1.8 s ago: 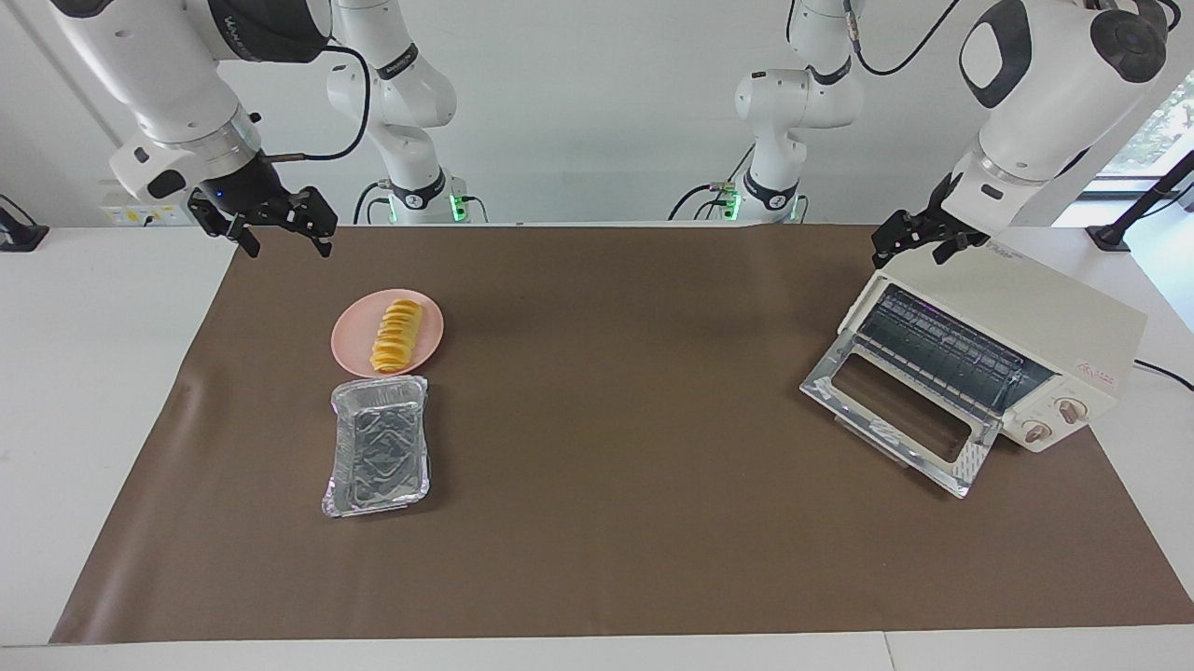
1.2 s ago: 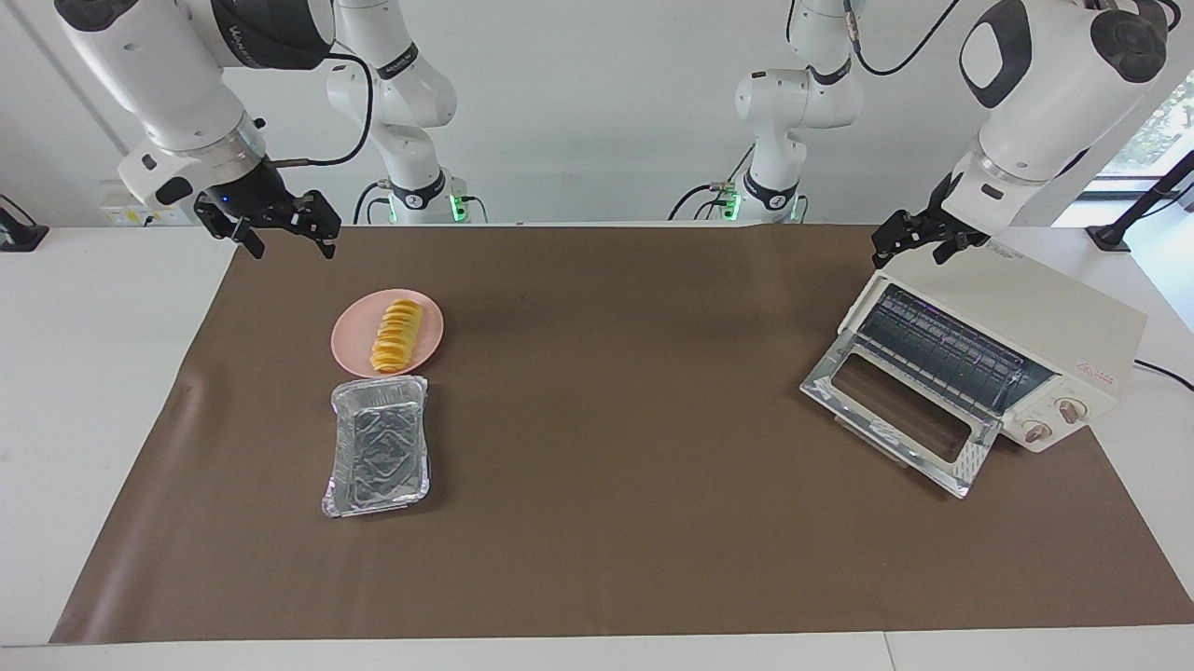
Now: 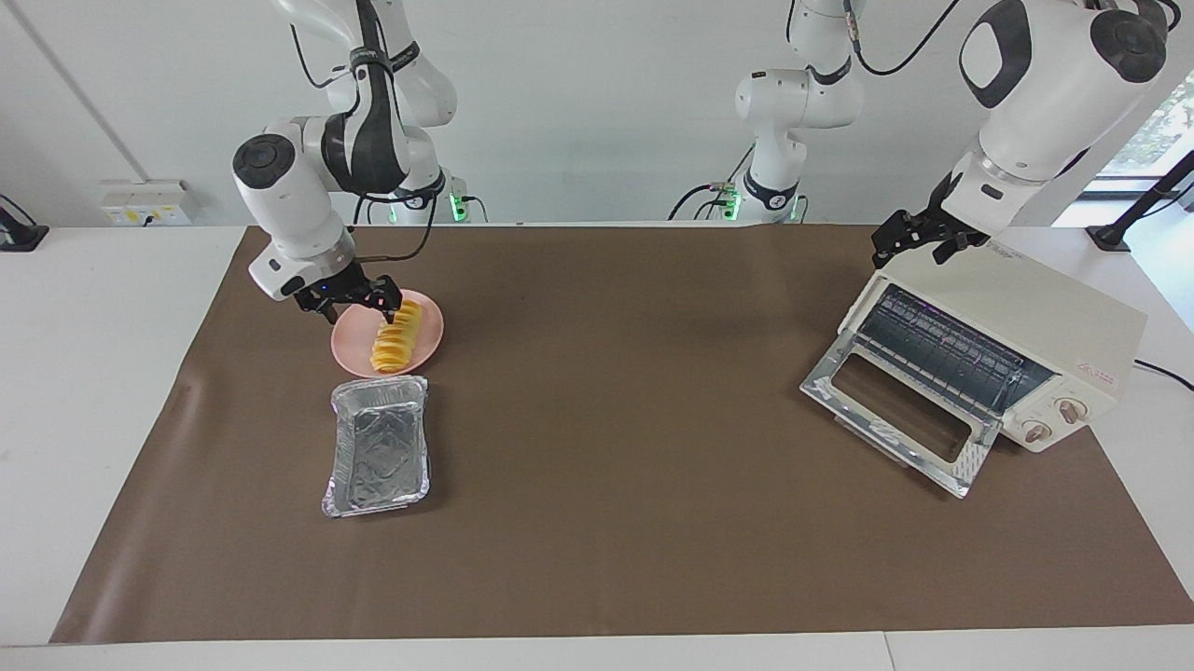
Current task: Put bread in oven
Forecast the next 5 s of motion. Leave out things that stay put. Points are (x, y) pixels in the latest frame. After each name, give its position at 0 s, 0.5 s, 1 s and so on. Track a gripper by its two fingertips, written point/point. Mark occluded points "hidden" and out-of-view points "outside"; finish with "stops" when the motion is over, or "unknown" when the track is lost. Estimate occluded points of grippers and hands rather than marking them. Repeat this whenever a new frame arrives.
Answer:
ridged yellow bread loaf: (395, 335) (395, 335) (395, 335) (405, 337) (403, 324) (373, 333) (357, 388) (376, 432) (381, 441) (394, 445) (395, 445)
robot's right gripper: (337, 322)/(389, 322) (350, 331)/(398, 337) (371, 336)/(417, 341) (401, 334)/(424, 336) (408, 320)/(415, 320) (362, 332)/(368, 332) (345, 401)/(351, 400) (379, 432)/(385, 431) (376, 438)/(383, 436) (345, 444)/(390, 434) (296, 451)/(354, 438)

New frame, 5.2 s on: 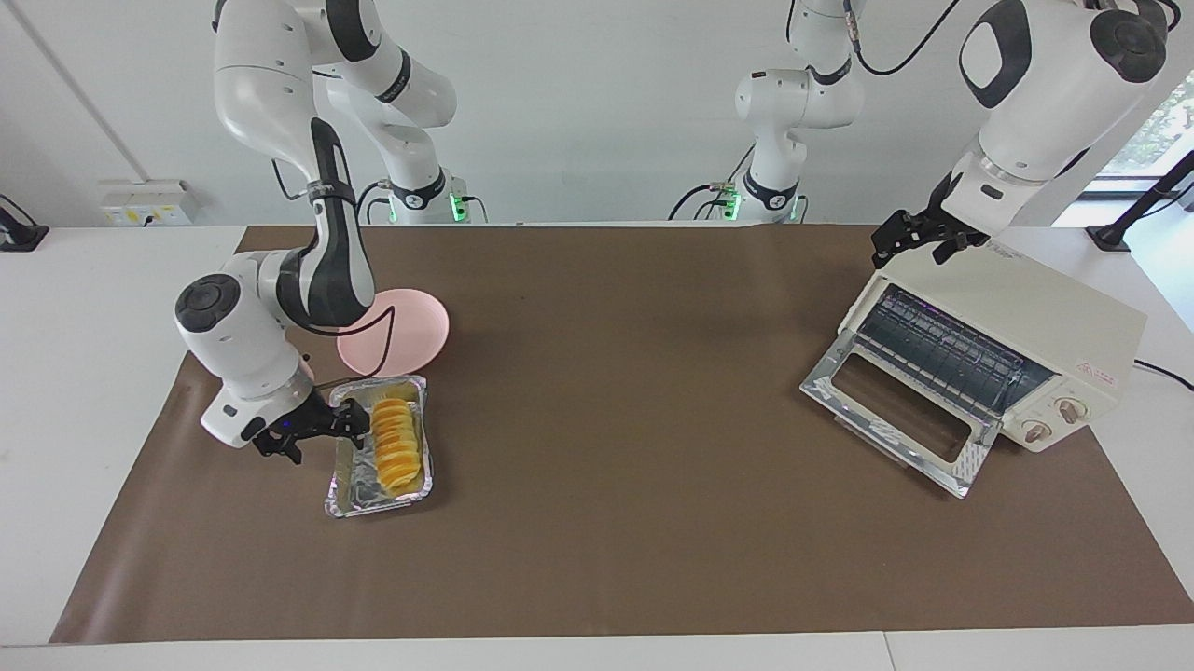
ridged yellow bread loaf: (395, 445) (395, 445) (386, 444) (391, 449) (519, 427) (633, 412) (649, 429) stops
aluminium foil tray: (381, 445) (381, 445) (370, 445) (379, 450) (513, 428) (629, 414) (646, 427) stops
robot's left gripper: (881, 263)/(938, 259) (881, 263)/(938, 259) (881, 263)/(938, 259) (881, 263)/(938, 259) (882, 263)/(938, 259) (882, 263)/(938, 259) (882, 263)/(938, 259) (882, 263)/(938, 259) (867, 263)/(925, 260) (796, 276)/(857, 272) (635, 376)/(694, 364)
robot's right gripper: (299, 456)/(356, 443) (312, 457)/(345, 451) (335, 453)/(336, 453) (350, 460)/(351, 459) (460, 441)/(461, 441) (582, 421)/(583, 421) (604, 437)/(605, 437) (576, 438)/(605, 433) (458, 423)/(522, 416) (301, 335)/(372, 331) (236, 280)/(305, 282)

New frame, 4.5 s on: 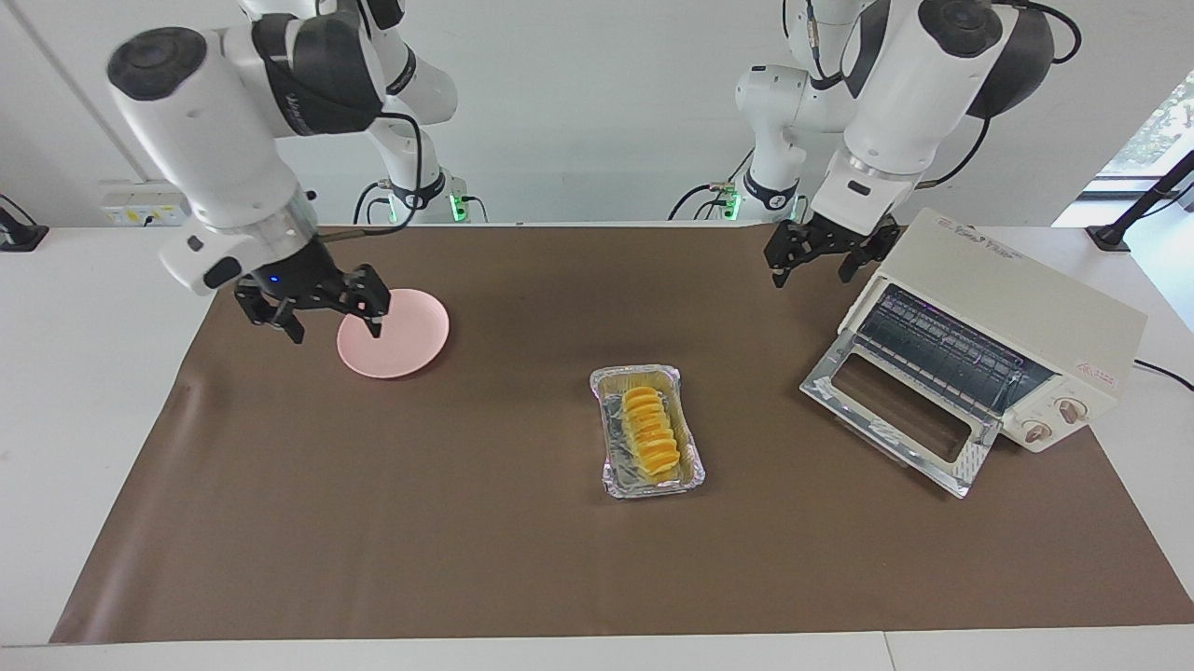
ridged yellow bread loaf: (649, 431) (649, 431) (649, 431) (649, 431) (649, 431) (649, 431) (646, 431) (655, 429) (742, 407) (851, 388) (906, 383)
aluminium foil tray: (645, 431) (645, 431) (645, 431) (645, 431) (645, 431) (645, 431) (643, 432) (654, 431) (741, 411) (853, 392) (908, 385)
robot's left gripper: (799, 276)/(859, 271) (640, 373)/(700, 361) (564, 408)/(619, 396) (567, 430)/(619, 418) (572, 432)/(611, 423) (576, 431)/(609, 423) (586, 429)/(597, 426) (604, 429)/(605, 428) (688, 413)/(689, 413) (809, 402)/(809, 401) (872, 408)/(872, 407)
robot's right gripper: (306, 338)/(377, 334) (235, 280)/(305, 283) (253, 286)/(321, 288) (265, 276)/(330, 278) (228, 283)/(293, 288) (229, 285)/(294, 290) (205, 282)/(269, 291) (214, 283)/(279, 291) (228, 283)/(293, 290) (229, 283)/(294, 289) (244, 284)/(311, 289)

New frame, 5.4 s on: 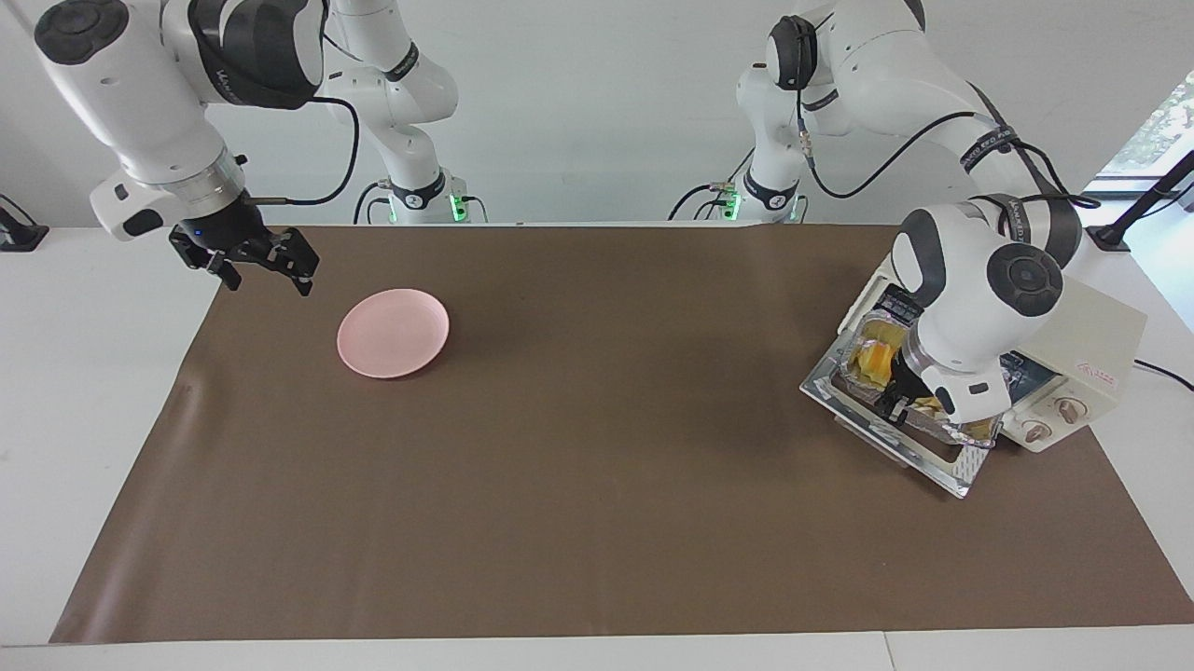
ridged yellow bread loaf: (916, 382) (930, 372) (938, 361) (941, 349) stops
aluminium foil tray: (918, 384) (932, 375) (940, 366) (943, 356) stops
robot's left gripper: (887, 407)/(887, 406) (903, 393)/(904, 392) (906, 388)/(907, 387) (910, 376)/(911, 375) (914, 363)/(914, 362) (909, 365)/(910, 365) (907, 368)/(911, 362) (901, 382)/(925, 348) (914, 388)/(945, 347) (936, 382)/(972, 344) (938, 303)/(991, 281)

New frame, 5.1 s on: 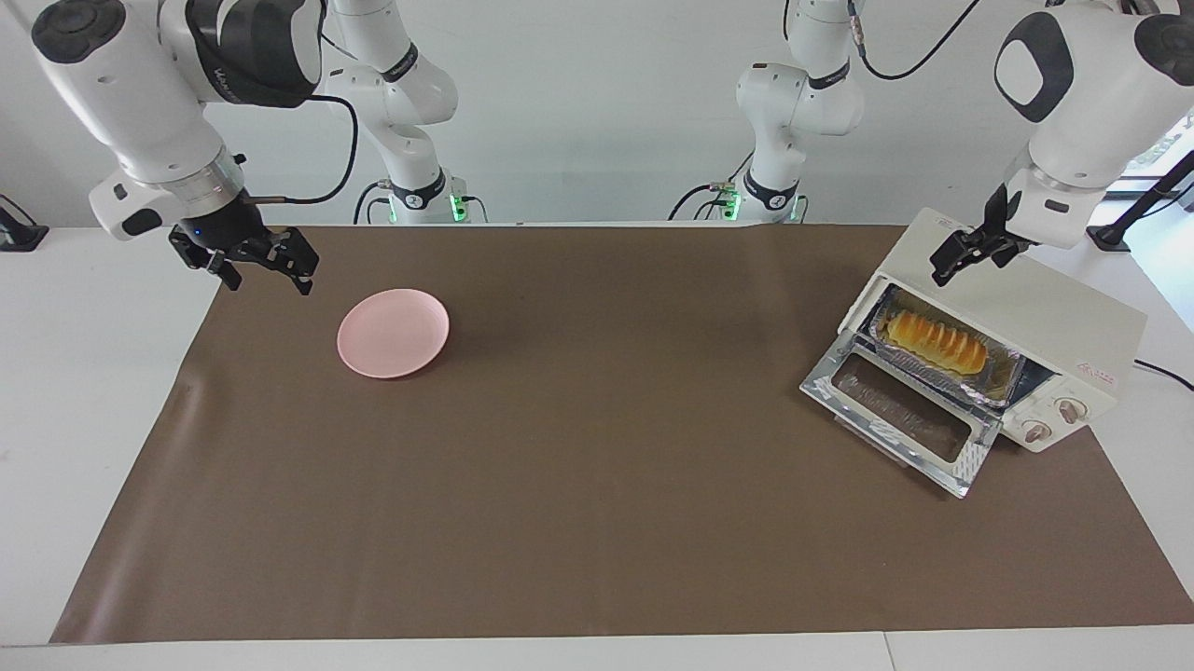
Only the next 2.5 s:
robot's left gripper: (941, 289)/(995, 270) (957, 233)/(1014, 223) (926, 236)/(986, 230) (918, 245)/(980, 242) (901, 245)/(964, 246) (915, 251)/(978, 250)

